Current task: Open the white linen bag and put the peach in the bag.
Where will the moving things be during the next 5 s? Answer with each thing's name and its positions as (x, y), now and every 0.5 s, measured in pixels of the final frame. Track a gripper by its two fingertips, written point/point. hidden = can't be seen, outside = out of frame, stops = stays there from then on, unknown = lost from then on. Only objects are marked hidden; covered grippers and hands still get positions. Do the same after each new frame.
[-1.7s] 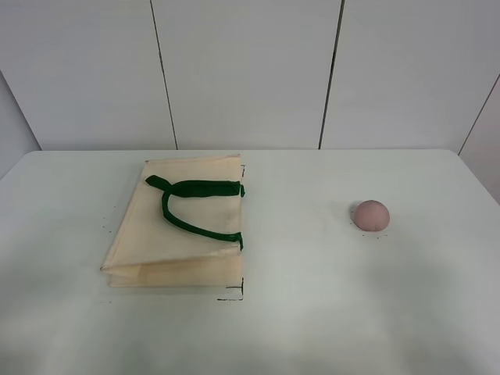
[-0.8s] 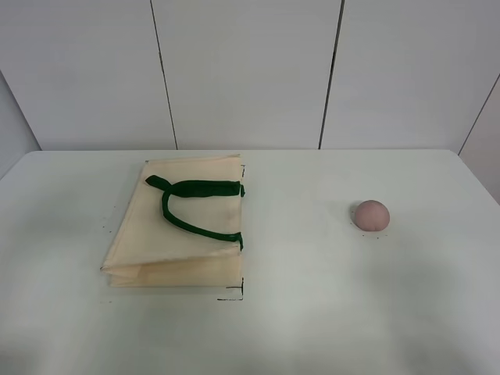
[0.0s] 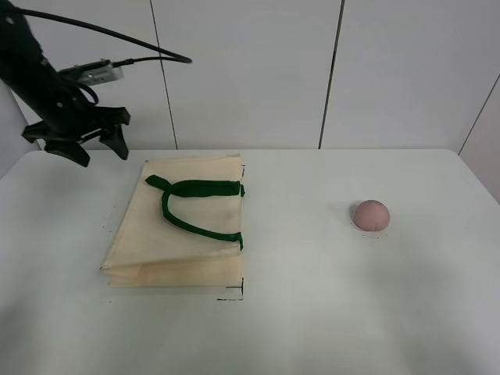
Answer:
cream linen bag with green handles: (181, 222) (181, 222) (181, 222) (181, 222) (180, 222) (178, 222) (175, 220) (176, 212) (183, 202) (189, 200) (189, 200)
left gripper: (86, 166)/(125, 159) (107, 180)/(145, 174) (128, 194)/(164, 188) (148, 206)/(179, 201) (159, 212)/(175, 209) (163, 195)/(170, 195) (159, 137)/(166, 138) (156, 84)/(165, 86) (148, 61)/(158, 63) stops
right gripper: outside outside outside outside outside outside outside outside outside (404, 220)/(442, 217) (359, 217)/(404, 212)

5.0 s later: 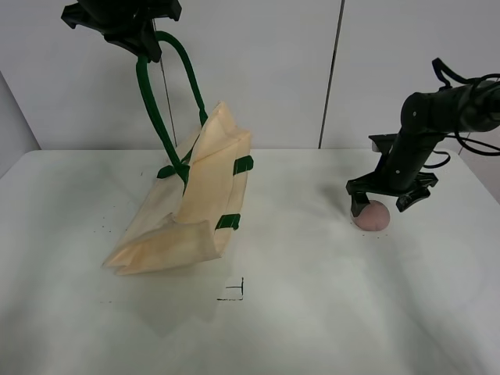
pink peach: (371, 216) (351, 172) (323, 120) (285, 137) (247, 155) (209, 173) (186, 198) stops
left gripper: (147, 60)/(157, 62) (144, 54)/(154, 55) (141, 48)/(152, 49) stops
right gripper: (355, 216)/(401, 212) (344, 174)/(372, 169) (323, 122)/(336, 116) (281, 139)/(299, 135) (238, 156)/(263, 154) (195, 174)/(226, 173) (223, 187)/(266, 180) (301, 166)/(346, 157) (371, 158)/(420, 156) (402, 173)/(459, 170) outside

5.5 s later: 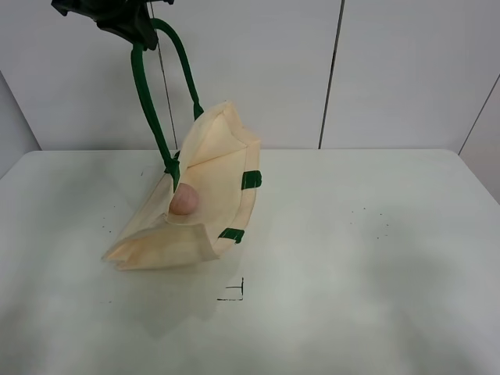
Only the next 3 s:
cream linen bag with green handles: (195, 196) (197, 206) (198, 218) stops
left gripper: (144, 48)/(154, 50) (152, 71)/(161, 72) (163, 148)/(185, 147) (124, 170)/(155, 169) (69, 171)/(108, 170) outside outside

